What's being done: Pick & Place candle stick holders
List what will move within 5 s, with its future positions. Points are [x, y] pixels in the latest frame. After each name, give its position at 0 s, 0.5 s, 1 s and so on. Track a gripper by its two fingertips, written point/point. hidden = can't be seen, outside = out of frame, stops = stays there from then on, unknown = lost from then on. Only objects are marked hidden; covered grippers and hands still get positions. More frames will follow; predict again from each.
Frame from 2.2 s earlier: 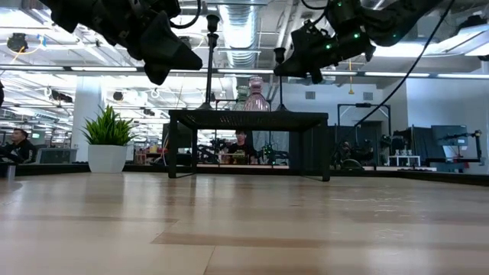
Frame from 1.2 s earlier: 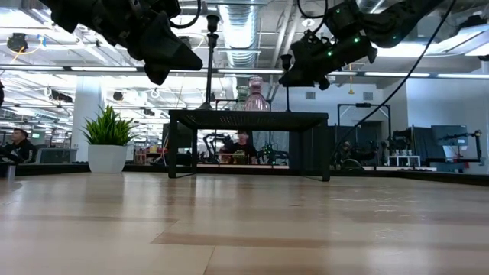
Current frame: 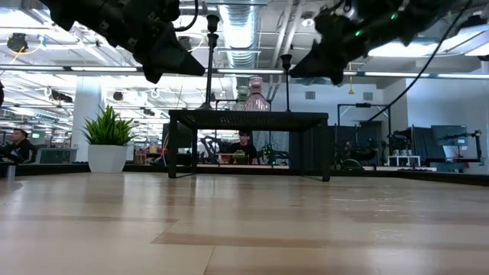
pink ribbed glass vase: [256, 95] [256, 95] [249, 96] [244, 96] stops
robot's left gripper: [202, 72]/[202, 72] [202, 72]/[202, 72] [202, 72]/[202, 72] [201, 75]/[201, 75] [197, 82]/[197, 82] [197, 82]/[197, 82] [197, 82]/[197, 82] [197, 82]/[197, 82] [197, 82]/[197, 82] [197, 82]/[197, 82] [187, 51]/[187, 51]
robot's right gripper: [290, 74]/[290, 74] [273, 102]/[273, 102] [264, 112]/[264, 112] [258, 112]/[258, 112] [265, 100]/[265, 100] [296, 101]/[296, 101] [292, 109]/[292, 109] [286, 105]/[286, 105] [282, 99]/[282, 99] [290, 107]/[290, 107] [295, 74]/[295, 74]

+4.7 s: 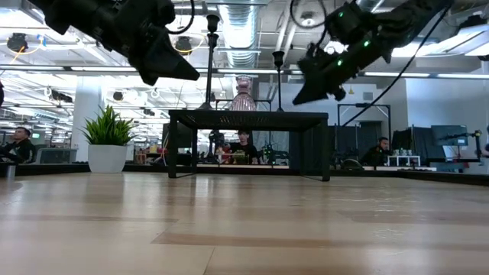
robot's left gripper: [197, 77]/[197, 77] [167, 29]/[167, 29] outside [112, 1]/[111, 1] [104, 8]/[104, 8] outside [100, 27]/[100, 27] [91, 75]/[91, 75] [88, 83]/[87, 82] stops
robot's right gripper: [293, 104]/[293, 104] [303, 52]/[303, 52] [332, 18]/[332, 18] outside outside outside outside outside outside [394, 29]/[394, 29] [384, 54]/[384, 54]

